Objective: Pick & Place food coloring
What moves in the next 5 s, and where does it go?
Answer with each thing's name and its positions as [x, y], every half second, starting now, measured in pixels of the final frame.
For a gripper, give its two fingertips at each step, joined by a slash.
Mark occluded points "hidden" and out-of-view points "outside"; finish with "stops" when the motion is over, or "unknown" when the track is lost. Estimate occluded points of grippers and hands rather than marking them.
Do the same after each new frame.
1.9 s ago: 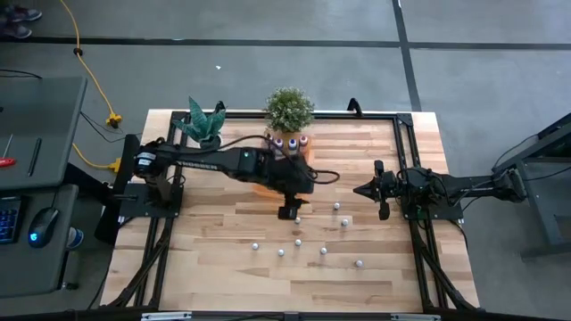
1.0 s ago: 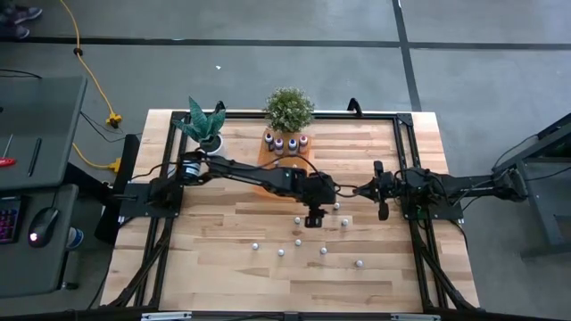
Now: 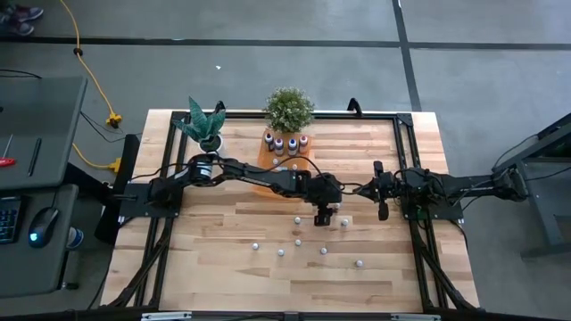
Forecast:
robot's left gripper: [336, 200]/[336, 212] [337, 201]/[336, 211] [338, 201]/[338, 209] [337, 202]/[337, 210] [337, 203]/[337, 211] [337, 208]/[337, 210] [335, 203]/[335, 205] [333, 191]/[333, 193] [315, 174]/[315, 176] [290, 163]/[291, 164] [272, 167]/[274, 169]

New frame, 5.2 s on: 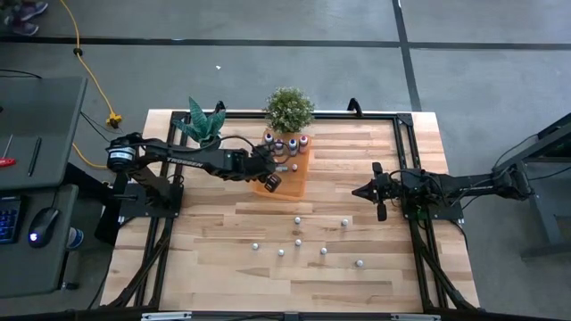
robot's left gripper: [268, 167]/[269, 169] [268, 163]/[270, 165] [270, 164]/[272, 166] [270, 163]/[272, 165] [271, 165]/[273, 167] [270, 163]/[276, 168] [274, 154]/[280, 160] [305, 159]/[308, 168] [325, 181]/[323, 192] [335, 210]/[332, 220] [334, 219]/[332, 228]

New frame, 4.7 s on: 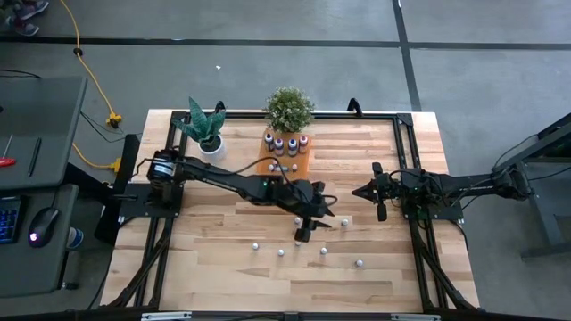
robot's left gripper: [334, 216]/[331, 226] [341, 219]/[339, 228] [346, 217]/[345, 226] [344, 216]/[343, 226] [345, 217]/[344, 226] [346, 219]/[345, 228] [346, 219]/[345, 228] [347, 219]/[346, 228] [347, 221]/[347, 225] [345, 222]/[345, 224] [348, 216]/[347, 219]

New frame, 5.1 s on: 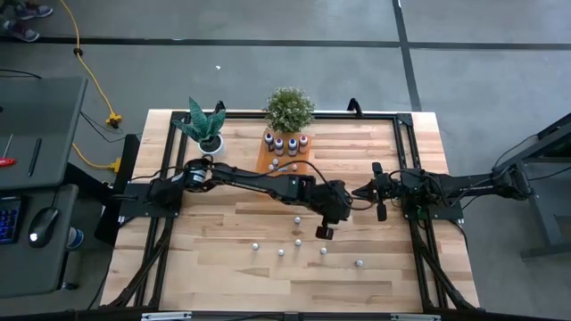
robot's left gripper: [347, 216]/[346, 219] [333, 210]/[332, 212] [313, 201]/[312, 204] [288, 184]/[289, 186] [278, 159]/[280, 160] [274, 161]/[275, 162] [280, 168]/[281, 170] [289, 172]/[290, 173] [288, 168]/[291, 170] [289, 169]/[292, 171] [292, 171]/[295, 174]

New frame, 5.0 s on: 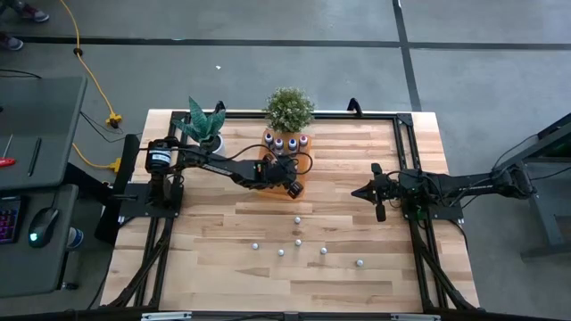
robot's left gripper: [292, 171]/[295, 174] [290, 166]/[296, 172] [296, 154]/[302, 161] [314, 188]/[313, 199] [302, 233]/[296, 245] [315, 250]/[308, 262] [339, 245]/[336, 257] [344, 248]/[341, 260] [356, 256]/[353, 267] [363, 255]/[360, 266] [360, 256]/[358, 267]

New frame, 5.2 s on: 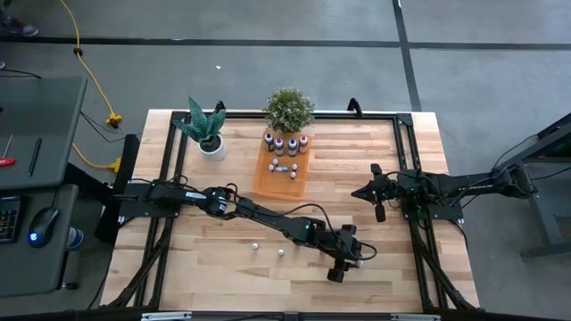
robot's left gripper: [361, 258]/[358, 268] [364, 257]/[361, 267] [364, 257]/[362, 268] [365, 258]/[362, 268] [365, 259]/[362, 269] [363, 260]/[360, 270] [363, 261]/[360, 269] [362, 263]/[361, 268] [365, 251]/[364, 255] [350, 213]/[350, 217] [337, 177]/[339, 181]

